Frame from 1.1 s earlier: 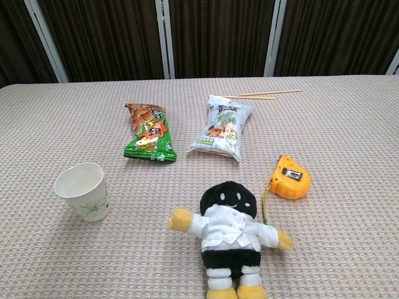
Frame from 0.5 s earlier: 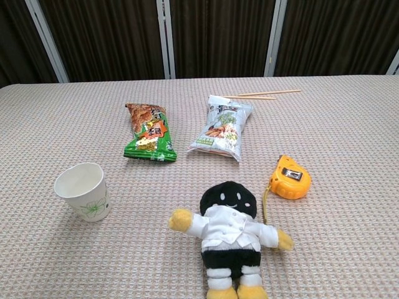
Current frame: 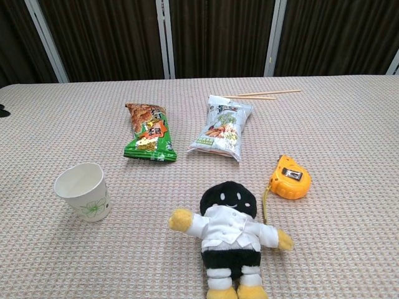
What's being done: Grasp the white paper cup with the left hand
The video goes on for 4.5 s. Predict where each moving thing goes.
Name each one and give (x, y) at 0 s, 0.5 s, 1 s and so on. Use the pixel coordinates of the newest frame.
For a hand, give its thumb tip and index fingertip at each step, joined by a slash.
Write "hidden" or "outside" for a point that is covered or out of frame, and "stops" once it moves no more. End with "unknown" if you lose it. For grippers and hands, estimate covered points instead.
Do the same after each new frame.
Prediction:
white paper cup: (85, 192) (85, 192) (87, 191) (97, 184) (91, 181) (58, 178) (55, 179) (58, 180) (89, 173) (97, 186)
five-fingered robot hand: (0, 184)/(10, 114) (34, 208)/(80, 144) (70, 206)/(103, 163) (87, 193)/(106, 160) (81, 192)/(96, 157) (51, 197)/(75, 155) (61, 202)/(86, 160) (75, 200)/(88, 170) (108, 185)/(115, 154) (114, 196)/(121, 165)

